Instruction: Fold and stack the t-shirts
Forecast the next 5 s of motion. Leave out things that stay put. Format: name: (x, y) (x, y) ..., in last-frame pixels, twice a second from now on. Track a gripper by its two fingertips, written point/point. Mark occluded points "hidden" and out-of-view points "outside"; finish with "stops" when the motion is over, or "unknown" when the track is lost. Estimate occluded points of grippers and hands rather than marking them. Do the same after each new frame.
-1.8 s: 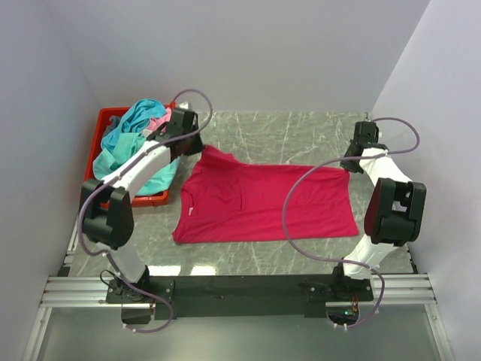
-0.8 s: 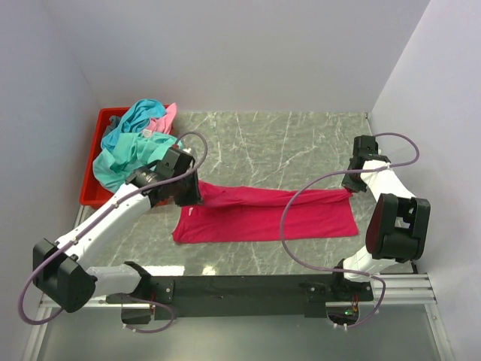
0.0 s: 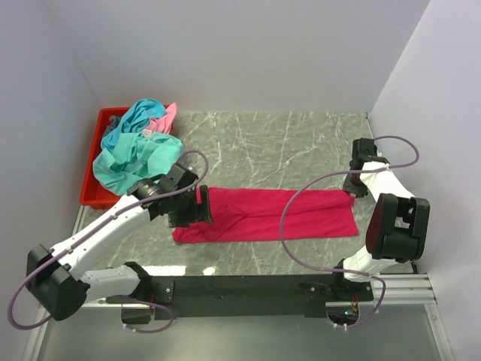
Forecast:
crimson t-shirt: (265, 215) (265, 215) (265, 215) (265, 215) (265, 215) (265, 215) (266, 216) (266, 216) (272, 215) (280, 213) (281, 213)
robot's left gripper: (190, 225)/(212, 221) (177, 200)/(197, 192) (183, 192)/(203, 184) (179, 188)/(199, 182) (177, 187)/(196, 181) (177, 184)/(196, 177) (176, 187)/(196, 180) (184, 190)/(200, 185) (188, 190)/(200, 186) (194, 187)/(206, 183) (201, 189)/(208, 187)
robot's right gripper: (351, 194)/(356, 196) (352, 193)/(361, 196) (347, 197)/(355, 200) (345, 212)/(353, 214) (345, 176)/(353, 179) (310, 201)/(319, 202) (312, 210)/(320, 212) (311, 208)/(319, 209) (314, 206)/(322, 208) (326, 201)/(334, 204) (326, 201)/(334, 204)

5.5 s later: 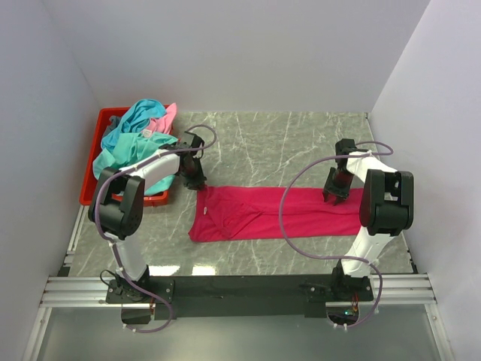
crimson t-shirt: (281, 213) (283, 212) (283, 202) (282, 193) stops
robot's left gripper: (201, 189)/(203, 189) (198, 192)/(198, 192) (203, 181)/(203, 181) (202, 164)/(205, 163) (195, 153)/(209, 148) (218, 168)/(233, 164) (216, 175)/(231, 171) stops
robot's right gripper: (326, 201)/(334, 204) (331, 200)/(339, 203) (332, 199)/(340, 203) (333, 189)/(340, 193) (297, 161)/(305, 163) (252, 171)/(259, 171) (246, 175)/(254, 175) (248, 180)/(256, 180) (247, 177)/(255, 177) (245, 180)/(253, 179) (247, 184)/(255, 183)

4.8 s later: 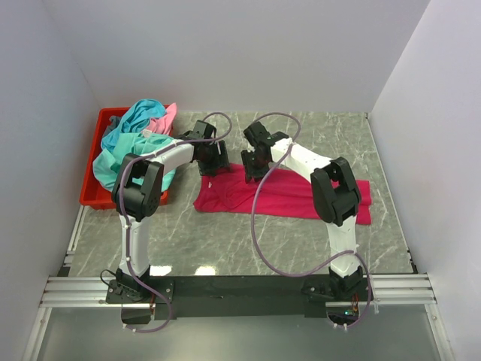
robot's right gripper: (247, 182)/(254, 181) (250, 186)/(250, 186) (257, 193)/(257, 193) (263, 201)/(263, 201) (266, 199)/(271, 198) (247, 182)/(253, 180) (244, 198)/(250, 196) (247, 202)/(253, 200) (251, 213)/(257, 211) (268, 186)/(275, 185) (300, 192)/(306, 192)

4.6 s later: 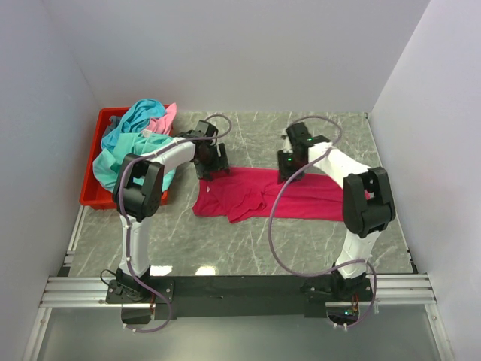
crimson t-shirt: (280, 195) (280, 195) (280, 194) (275, 195) (269, 190) (267, 188) (267, 188) (267, 180) (264, 175) (260, 176) (253, 180)
robot's left gripper: (213, 180)/(230, 175) (211, 178)/(231, 174) (223, 189)/(243, 185) (227, 173)/(245, 168) (222, 153)/(240, 145) (212, 158)/(232, 150) (221, 169)/(240, 160) (225, 153)/(242, 144) (215, 147)/(231, 138) (217, 145)/(233, 136) (218, 142)/(234, 133)
robot's right gripper: (279, 183)/(285, 183) (299, 192)/(306, 193) (299, 193)/(306, 193) (286, 204)/(293, 204) (277, 211)/(284, 211) (295, 197)/(302, 197) (291, 209)/(299, 209) (269, 220)/(276, 220) (297, 196)/(305, 197) (292, 214)/(299, 215) (275, 227)/(282, 226)

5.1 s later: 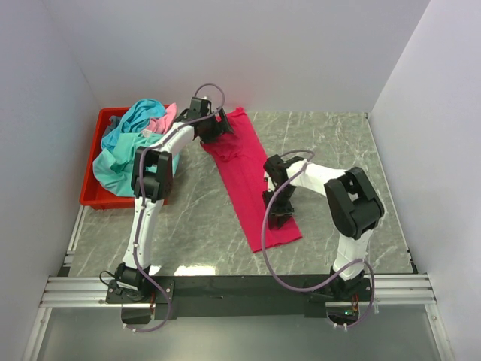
crimson t-shirt: (250, 180) (245, 180) (244, 179) (243, 179) (242, 179) (240, 179) (240, 179) (240, 179) (240, 179) (240, 180) (238, 174)
robot's left gripper: (216, 141)/(232, 133) (198, 136)/(218, 130) (218, 202)/(240, 203) (223, 221)/(245, 223) (219, 230)/(241, 231) (216, 244)/(237, 244) (220, 246)/(238, 247) (227, 248)/(236, 249) (233, 252)/(234, 252) (231, 251)/(231, 251) (232, 244)/(232, 244)
robot's right gripper: (270, 228)/(276, 227) (260, 217)/(266, 216) (287, 221)/(296, 221) (288, 231)/(298, 232) (288, 236)/(290, 237) (280, 241)/(280, 241) (279, 242)/(279, 242) (278, 243)/(278, 243) (278, 243)/(278, 243) (279, 242)/(279, 242) (274, 225)/(274, 225)

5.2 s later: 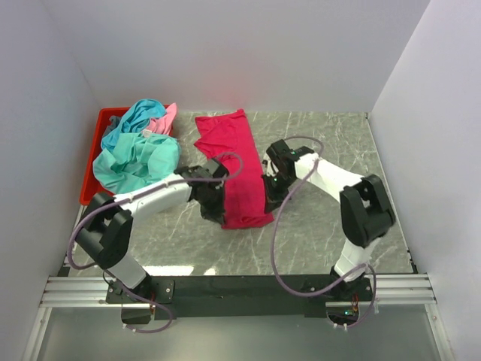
crimson t-shirt: (236, 168) (234, 161) (233, 156) stops
robot's left gripper: (225, 223)/(225, 223) (218, 187)/(218, 187) (215, 174)/(215, 174) (213, 169)/(213, 169) (200, 170)/(220, 163) (206, 187)/(222, 184) (219, 199)/(233, 199) (214, 200)/(227, 200) (214, 197)/(222, 197) (215, 197)/(222, 197) (218, 197)/(224, 197)
robot's right gripper: (266, 212)/(266, 212) (253, 179)/(253, 179) (255, 161)/(255, 161) (253, 157)/(253, 157) (249, 154)/(259, 157) (252, 167)/(261, 168) (257, 189)/(266, 190) (261, 190)/(269, 191) (264, 194)/(264, 194) stops

